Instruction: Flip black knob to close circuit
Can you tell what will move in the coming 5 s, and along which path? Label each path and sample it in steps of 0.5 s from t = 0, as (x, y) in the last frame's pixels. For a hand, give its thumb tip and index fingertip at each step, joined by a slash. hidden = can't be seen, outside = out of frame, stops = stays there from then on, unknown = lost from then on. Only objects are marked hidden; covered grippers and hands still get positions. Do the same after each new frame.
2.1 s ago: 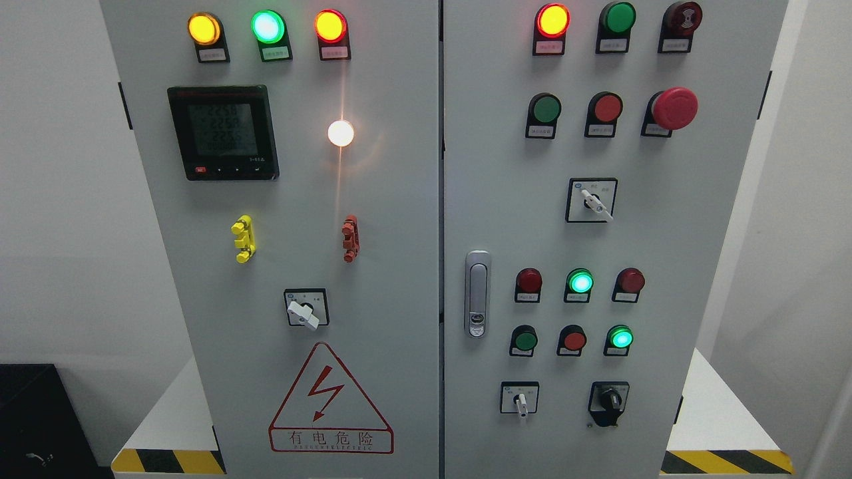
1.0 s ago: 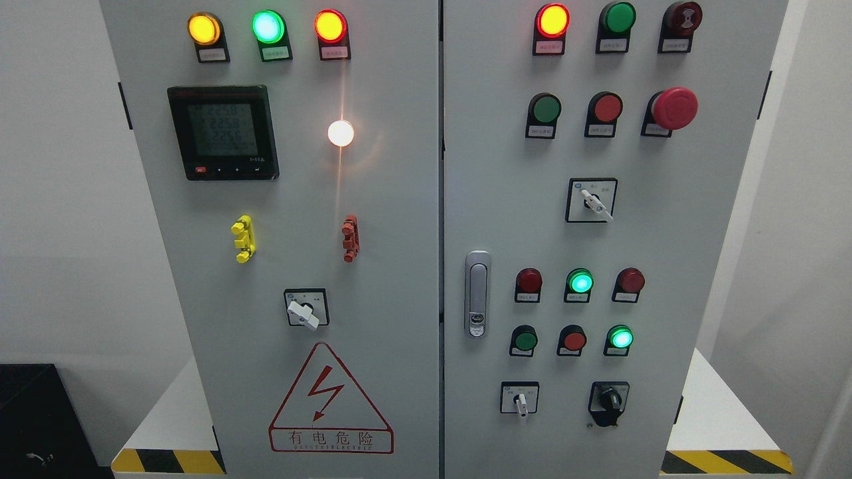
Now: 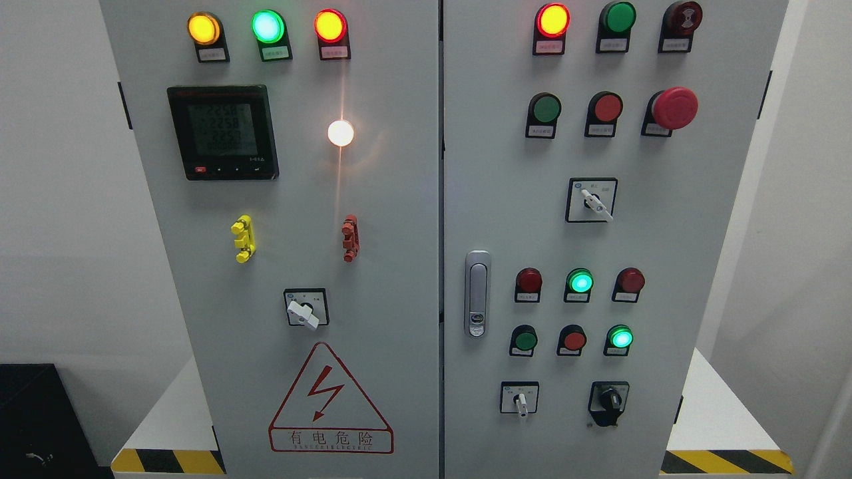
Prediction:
grey robot hand: outside outside outside outside outside outside outside (588, 458)/(637, 470) (586, 440)/(634, 460) (588, 426)/(635, 449) (593, 420)/(640, 447)

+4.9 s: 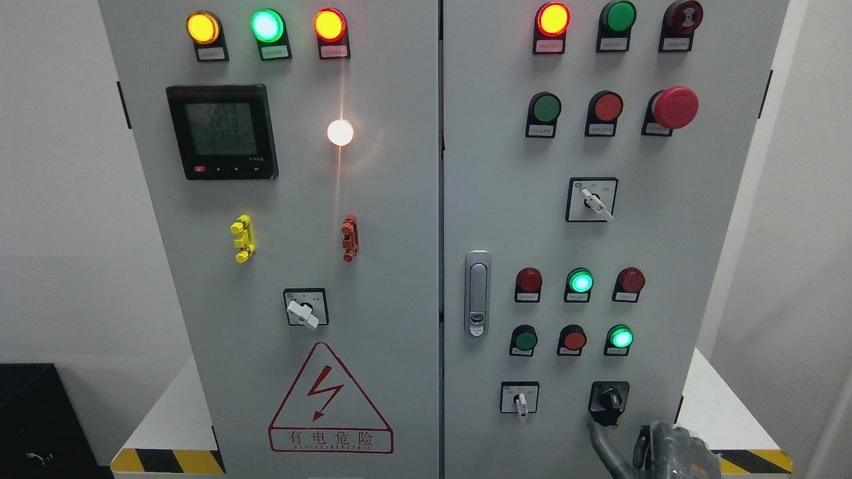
grey robot hand: (592, 420)/(639, 447) (598, 420)/(644, 444) (603, 420)/(650, 442) (612, 422)/(657, 440) (616, 421)/(661, 439) (618, 419)/(663, 436) (619, 418)/(665, 434) (621, 418)/(666, 434) (621, 418)/(666, 434) (616, 415)/(662, 435) (609, 414)/(653, 434)

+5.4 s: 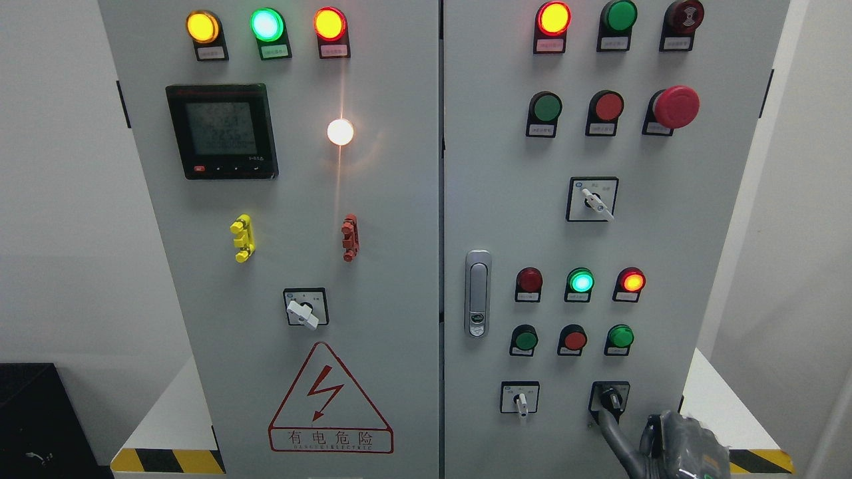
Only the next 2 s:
grey robot hand: (603, 412)/(646, 434) (603, 431)/(640, 451) (603, 449)/(635, 469) (624, 459)/(638, 455) (650, 474)/(638, 451)

